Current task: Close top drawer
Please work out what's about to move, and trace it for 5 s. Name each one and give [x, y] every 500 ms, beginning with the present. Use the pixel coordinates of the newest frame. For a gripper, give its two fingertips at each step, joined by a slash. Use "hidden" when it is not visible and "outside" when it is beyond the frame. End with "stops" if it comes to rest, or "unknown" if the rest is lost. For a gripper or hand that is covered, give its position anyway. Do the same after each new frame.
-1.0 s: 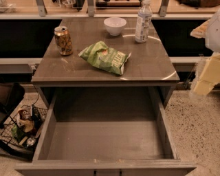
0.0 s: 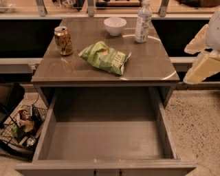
robot gripper: [185, 51]/[185, 81] [186, 64]/[187, 85] [187, 77]/[189, 90] [191, 97]/[193, 103] [198, 130]/[200, 134] [206, 164]/[208, 165] outside outside outside outside [144, 173]/[146, 175]

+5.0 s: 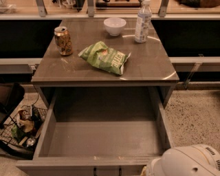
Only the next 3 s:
grey top drawer with black handle: [107, 129] [107, 123] [107, 121] [107, 115] [107, 108] [107, 101] [107, 95]
robot gripper: [144, 173]/[146, 175] [138, 164]/[140, 168] [135, 160]/[137, 164] [132, 150]/[134, 155] [127, 139]/[129, 143] [121, 126]/[123, 130] [113, 114]/[114, 118]

